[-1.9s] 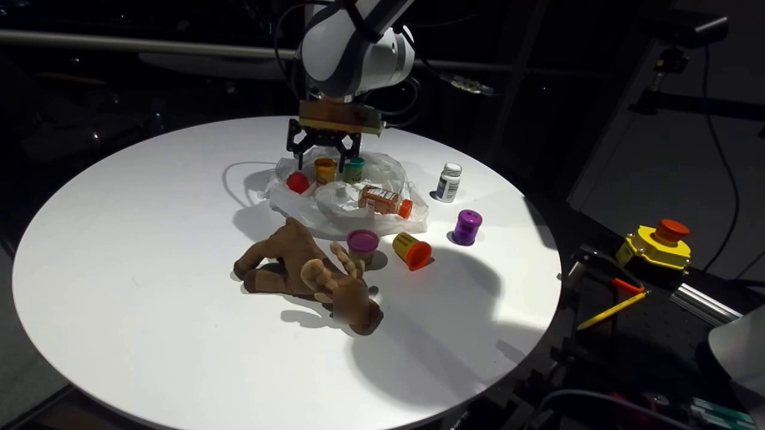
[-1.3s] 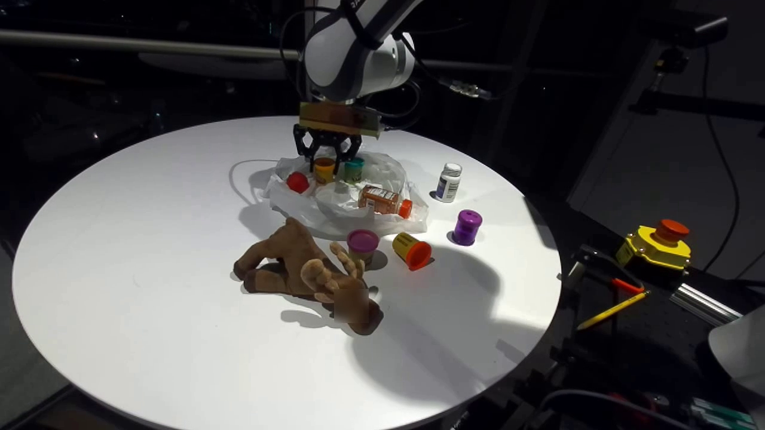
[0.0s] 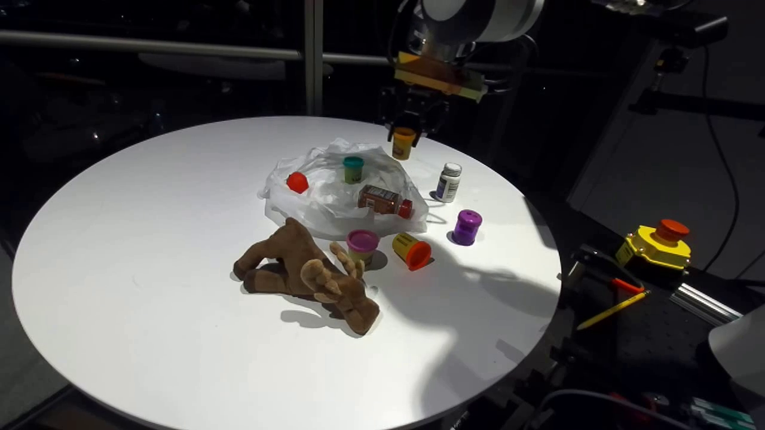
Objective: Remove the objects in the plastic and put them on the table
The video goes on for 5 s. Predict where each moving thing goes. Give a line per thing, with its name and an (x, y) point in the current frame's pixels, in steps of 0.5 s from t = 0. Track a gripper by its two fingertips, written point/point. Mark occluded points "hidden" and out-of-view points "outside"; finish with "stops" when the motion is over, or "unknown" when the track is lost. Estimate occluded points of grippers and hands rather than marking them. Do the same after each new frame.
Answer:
yellow play-dough tub: (403, 143) (429, 148) (415, 159) (411, 163) stops
gripper: (412, 144)/(390, 139) (439, 150)/(419, 144) (424, 160)/(405, 154) (415, 170)/(396, 166) (420, 168)/(401, 162) (408, 132)/(374, 117) (367, 133)/(325, 121) (365, 169)/(326, 165) (367, 169)/(330, 165) (365, 168)/(337, 165) (362, 166)/(342, 164)

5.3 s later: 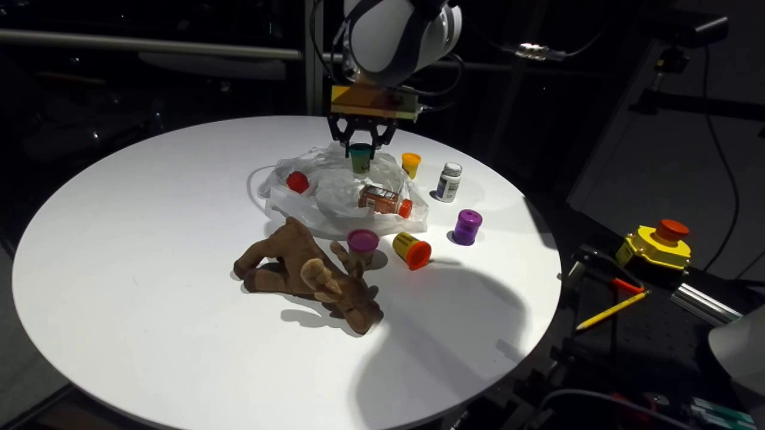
play-dough tub with teal lid: (360, 158) (409, 157) (483, 183) (495, 192) (493, 198) (474, 201) stops
gripper: (371, 156)/(349, 155) (418, 154)/(395, 152) (491, 182)/(469, 177) (514, 179)/(493, 174) (498, 206)/(477, 204) (480, 205)/(456, 201) (494, 188)/(457, 179) (483, 170)/(445, 164) (423, 138)/(379, 135) (395, 168)/(361, 181) (396, 181)/(371, 201)

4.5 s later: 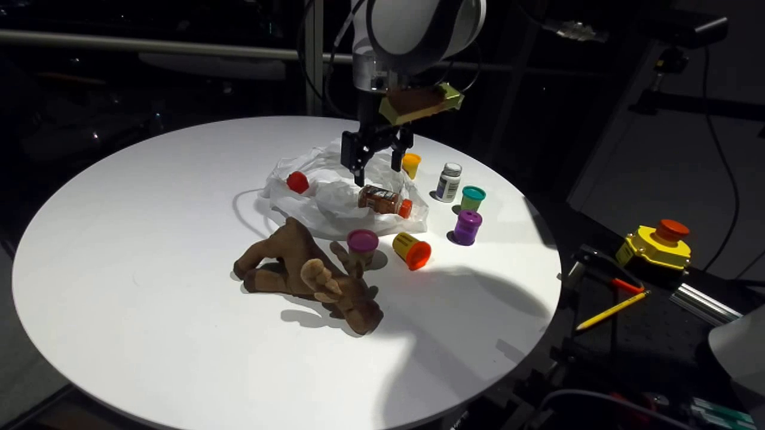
spice bottle with red cap: (385, 202) (385, 202) (386, 202) (383, 196) (388, 165) (401, 177) (434, 257) (431, 293) (423, 290) stops
gripper: (395, 169)/(362, 184) (396, 181)/(372, 201) (399, 195)/(384, 212) (393, 200)/(384, 211) (400, 166)/(388, 175) (415, 178)/(398, 188) (448, 251)/(430, 268) (445, 289)/(428, 307) (443, 274)/(416, 301) (411, 202)/(368, 218) (363, 168)/(321, 176)

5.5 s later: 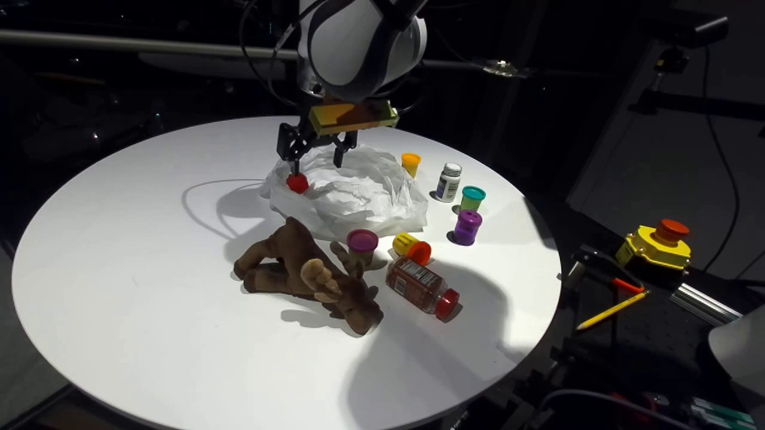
red toy strawberry: (298, 182) (298, 182) (299, 181) (302, 179) (305, 178) (341, 174) (378, 170) (431, 199) (446, 225) (443, 244) (443, 244)
gripper: (336, 165)/(297, 173) (323, 170)/(285, 178) (317, 174)/(284, 182) (314, 179)/(292, 184) (315, 174)/(296, 178) (335, 178)/(316, 182) (384, 170)/(365, 172) (441, 199)/(421, 203) (451, 224)/(435, 231) (449, 237)/(432, 247) (457, 182)/(425, 190)

